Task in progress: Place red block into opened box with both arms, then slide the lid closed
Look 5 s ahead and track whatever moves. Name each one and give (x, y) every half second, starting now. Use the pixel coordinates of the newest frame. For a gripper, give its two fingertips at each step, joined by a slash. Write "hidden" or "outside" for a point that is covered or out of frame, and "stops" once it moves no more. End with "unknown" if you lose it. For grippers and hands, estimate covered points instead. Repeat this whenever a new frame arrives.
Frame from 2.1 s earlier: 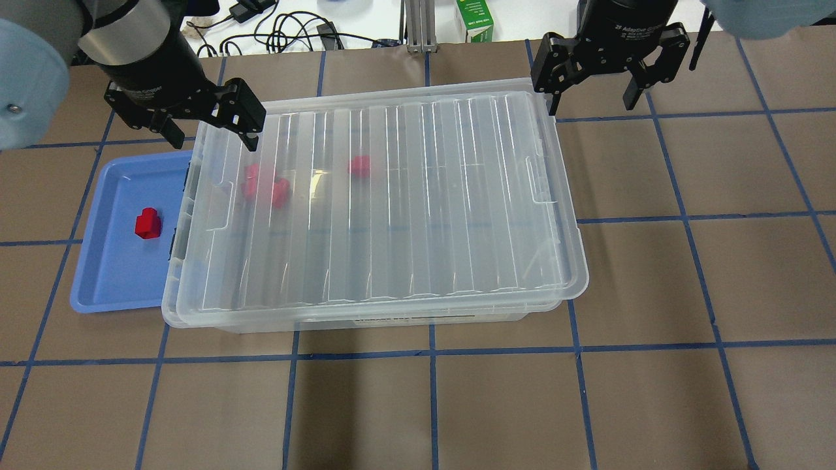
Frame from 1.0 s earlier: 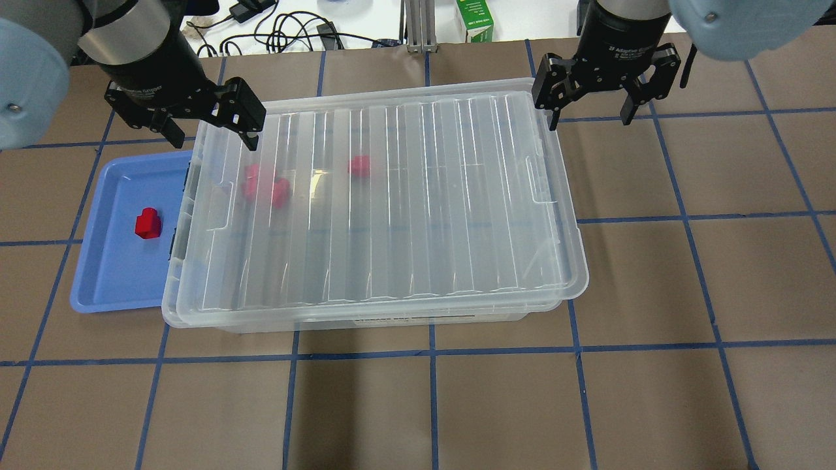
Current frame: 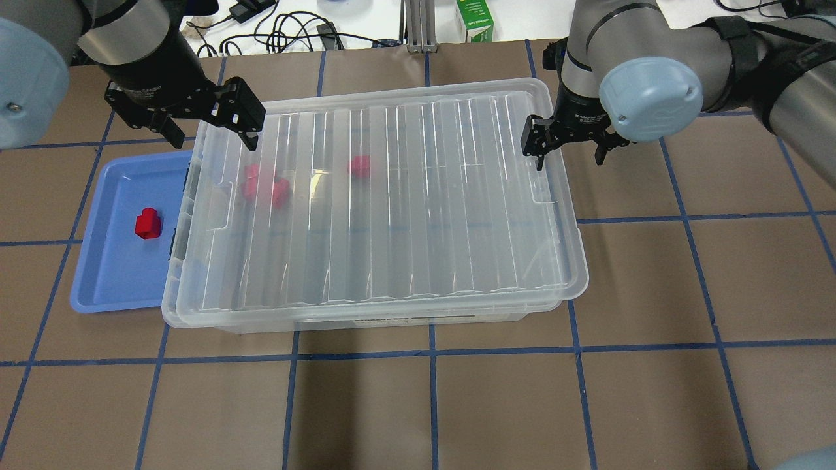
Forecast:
clear plastic lid: (379, 200) (432, 197) (474, 194) (489, 193) (497, 193) stops
red block: (148, 223) (148, 223) (148, 223) (148, 223) (148, 223) (148, 223) (148, 223) (148, 225) (147, 225) (140, 207) (135, 168)
robot's left gripper: (183, 142)/(251, 144) (182, 141)/(250, 142) (181, 139)/(249, 140) (179, 136)/(247, 137) (109, 153)/(172, 147) (76, 190)/(127, 185) (100, 215)/(144, 212) (116, 230)/(156, 226) (133, 237)/(160, 234) (133, 219)/(148, 218) (114, 182)/(131, 181)
robot's right gripper: (550, 162)/(605, 158) (607, 155)/(664, 152) (639, 151)/(697, 149) (661, 152)/(719, 149) (664, 147)/(722, 145) (601, 103)/(661, 101) (549, 90)/(616, 89) (547, 95)/(615, 94) stops

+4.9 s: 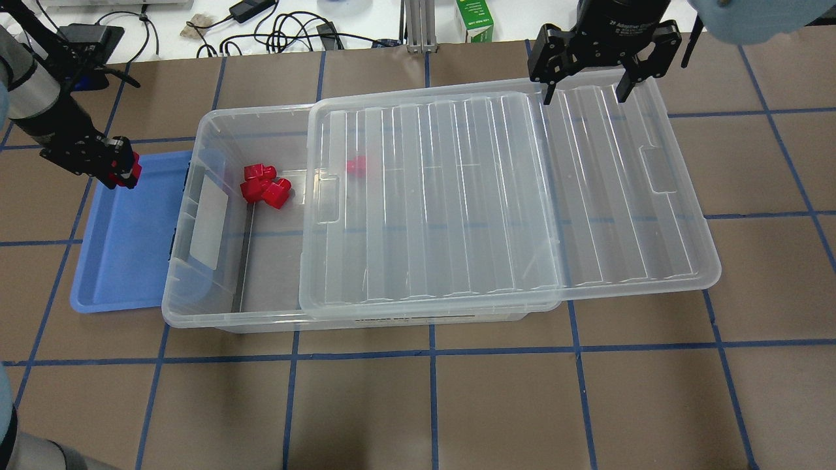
clear plastic lid: (498, 193) (498, 193) (498, 193) (498, 193) (498, 193) (498, 193) (498, 193) (498, 193) (497, 193) (480, 194) (434, 197)
red block: (127, 170) (195, 159) (238, 184) (263, 228) (269, 239) (273, 250) stops
robot's left gripper: (114, 185)/(131, 184) (177, 168)/(196, 169) (239, 208)/(258, 209) (256, 237)/(273, 238) (262, 249)/(278, 249) (250, 247)/(276, 246) (214, 201)/(266, 199) (180, 154)/(242, 154) stops
robot's right gripper: (548, 98)/(616, 97) (548, 98)/(616, 97) (548, 98)/(616, 97) (548, 98)/(616, 97) (548, 99)/(616, 97) (554, 96)/(622, 94) (648, 93)/(718, 87) (726, 136)/(791, 128) (710, 169)/(769, 162) (672, 173)/(728, 166) (619, 171)/(673, 161)

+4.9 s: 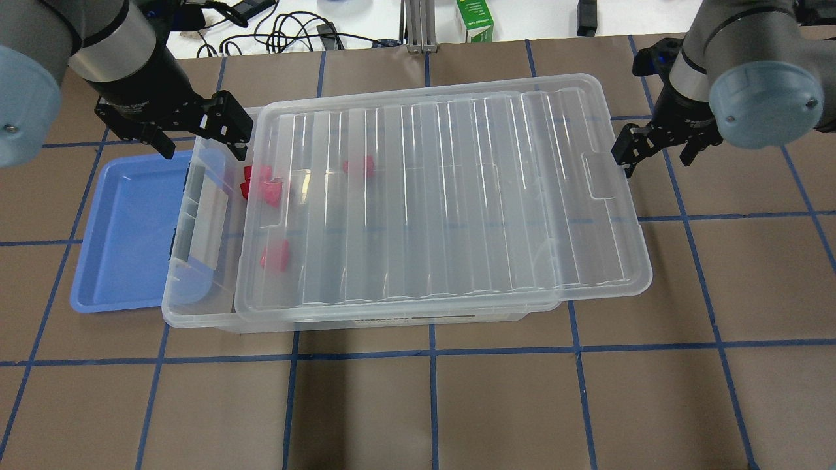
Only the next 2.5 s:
clear plastic lid: (436, 197) (417, 199) (397, 200) (383, 201) stops
robot's right gripper: (627, 171)/(681, 162) (578, 170)/(632, 160) (578, 135)/(636, 124) (545, 104)/(612, 94) (538, 111)/(606, 102) (538, 110)/(607, 101)

